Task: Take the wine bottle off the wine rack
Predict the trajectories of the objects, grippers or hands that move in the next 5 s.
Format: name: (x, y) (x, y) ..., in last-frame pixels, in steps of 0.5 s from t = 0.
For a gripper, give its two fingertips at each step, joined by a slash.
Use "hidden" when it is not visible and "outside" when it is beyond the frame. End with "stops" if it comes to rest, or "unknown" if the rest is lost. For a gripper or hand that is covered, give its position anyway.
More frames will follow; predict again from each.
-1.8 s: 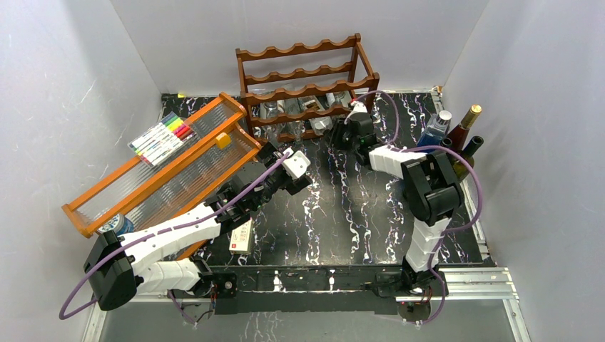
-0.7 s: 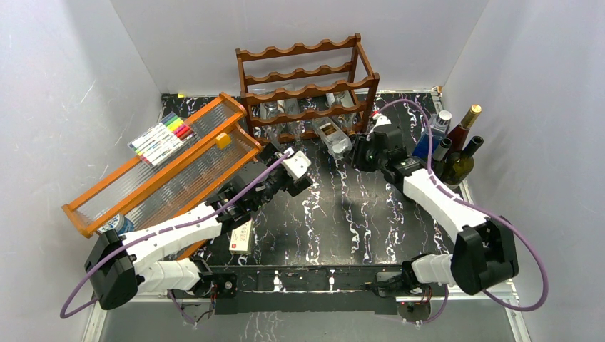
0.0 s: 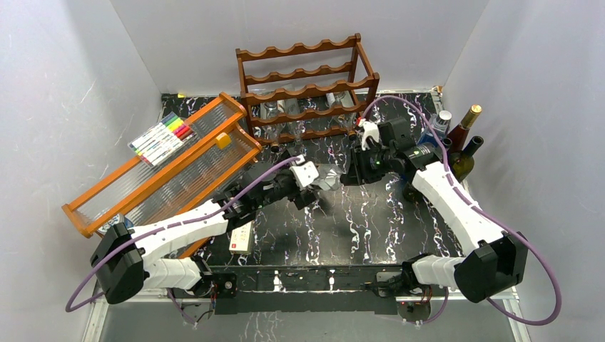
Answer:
square clear bottle with black cap: (323, 177) (300, 199) (296, 203) (295, 200) (294, 197) (293, 196) (320, 187) (366, 172) (383, 164) (391, 156) (392, 152)
robot's left gripper: (305, 161)/(320, 189) (319, 184)/(324, 214) (319, 192)/(320, 215) (315, 185)/(319, 208) (310, 175)/(319, 195) (308, 174)/(319, 195) (307, 165)/(322, 192) (305, 162)/(321, 188) (305, 161)/(321, 188) (303, 160)/(319, 186) (298, 154)/(316, 179)
robot's right gripper: (344, 182)/(351, 180) (333, 199)/(339, 195) (333, 204)/(338, 200) (324, 187)/(342, 180) (319, 178)/(338, 179) (315, 174)/(321, 174) (332, 160)/(340, 160) (374, 149)/(384, 148) (392, 139)/(402, 140) (396, 132)/(405, 133) (389, 122)/(410, 123)

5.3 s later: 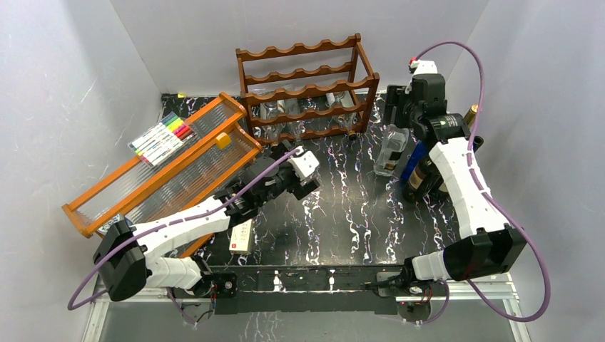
round clear glass bottle: (293, 117) (293, 117) (293, 117) (293, 117) (293, 117) (293, 117) (293, 117) (293, 119) (297, 128) (305, 143) (313, 156)
robot's left gripper: (296, 151)/(315, 176) (285, 144)/(308, 167) (257, 135)/(286, 151) (245, 130)/(276, 143) (236, 129)/(267, 140) (239, 130)/(270, 142) (241, 130)/(272, 142) (242, 131)/(273, 143) (243, 132)/(274, 144) (245, 133)/(275, 146) (263, 137)/(290, 154)
robot's right gripper: (387, 114)/(412, 115) (370, 101)/(399, 99) (312, 135)/(334, 130) (294, 148)/(312, 146) (289, 143)/(306, 143) (295, 140)/(308, 142) (295, 137)/(302, 138) (296, 140)/(303, 141) (300, 146)/(307, 147) (307, 157)/(315, 158) (323, 168)/(331, 168)

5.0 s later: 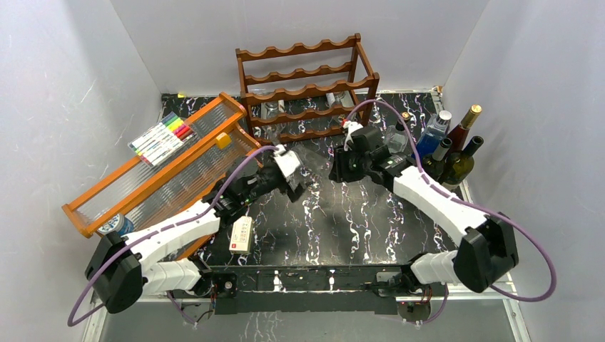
round clear glass bottle: (313, 157) (310, 191) (305, 203) (304, 204) (300, 201) (300, 201) (342, 184) (376, 181) (398, 177) (394, 180) (394, 180)
robot's left gripper: (299, 154)/(315, 181) (320, 183)/(325, 213) (322, 190)/(325, 218) (321, 192)/(324, 209) (314, 187)/(319, 203) (314, 185)/(320, 205) (312, 165)/(325, 194) stops
robot's right gripper: (330, 176)/(338, 175) (336, 194)/(343, 190) (333, 203)/(339, 199) (333, 195)/(342, 190) (324, 186)/(334, 187) (322, 181)/(328, 182) (360, 161)/(370, 161) (380, 157)/(390, 157) (403, 155)/(413, 156) (401, 157)/(411, 158) (398, 156)/(413, 157)

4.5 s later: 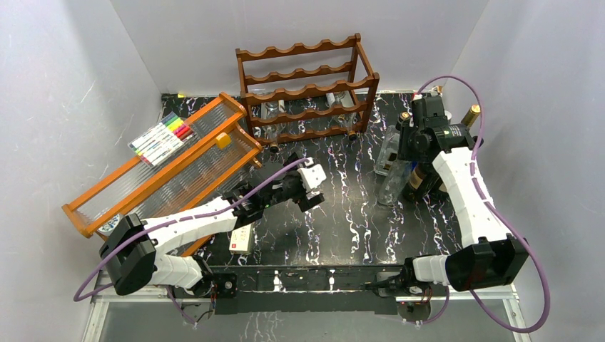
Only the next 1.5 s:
robot's left gripper: (310, 165)/(323, 193) (308, 164)/(323, 192) (303, 157)/(320, 183) (221, 83)/(255, 93)
robot's right gripper: (401, 157)/(411, 158) (400, 157)/(411, 158) (390, 143)/(419, 145) (375, 119)/(405, 113)

